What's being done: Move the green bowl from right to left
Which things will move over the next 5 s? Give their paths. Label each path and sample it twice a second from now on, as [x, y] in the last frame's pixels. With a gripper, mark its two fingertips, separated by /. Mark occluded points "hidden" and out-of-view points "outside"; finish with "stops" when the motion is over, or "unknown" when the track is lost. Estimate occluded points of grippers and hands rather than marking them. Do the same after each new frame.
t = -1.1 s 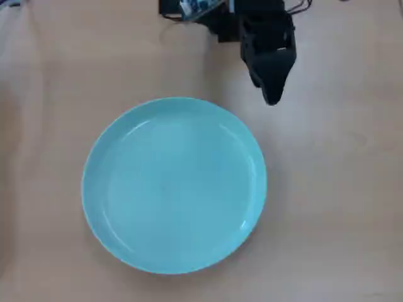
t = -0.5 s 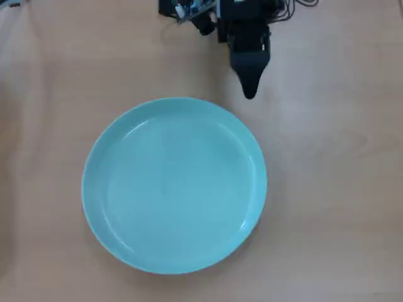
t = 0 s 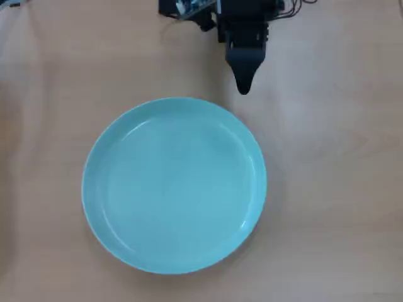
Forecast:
turquoise shallow bowl: [174, 186] [174, 186] [174, 186] [174, 186] [174, 186] [174, 186] [174, 186] [174, 186] [180, 182] [235, 188] [303, 196]
gripper: [244, 90]/[247, 83] [228, 73]/[238, 61] [241, 55]/[248, 50] [233, 100]/[244, 86] [227, 109]/[242, 95] [232, 119]/[248, 106] [232, 132]/[248, 121] [229, 139]/[244, 128] [241, 130]/[241, 130] [267, 129]/[267, 129] [322, 118]/[322, 118]

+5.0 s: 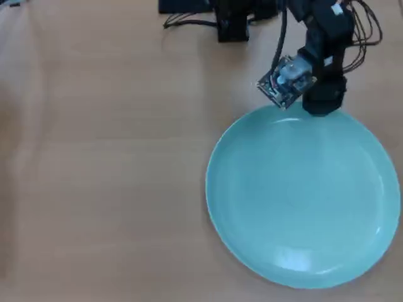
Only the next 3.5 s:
turquoise shallow bowl: [303, 196] [368, 185] [396, 175] [399, 173] stops
gripper: [322, 118]/[322, 118] [366, 109]/[366, 109] [378, 99]/[378, 99] [379, 102]/[379, 102] [382, 109]/[375, 93] [340, 101]/[335, 86] [267, 104]/[265, 91] [248, 111]/[247, 100]

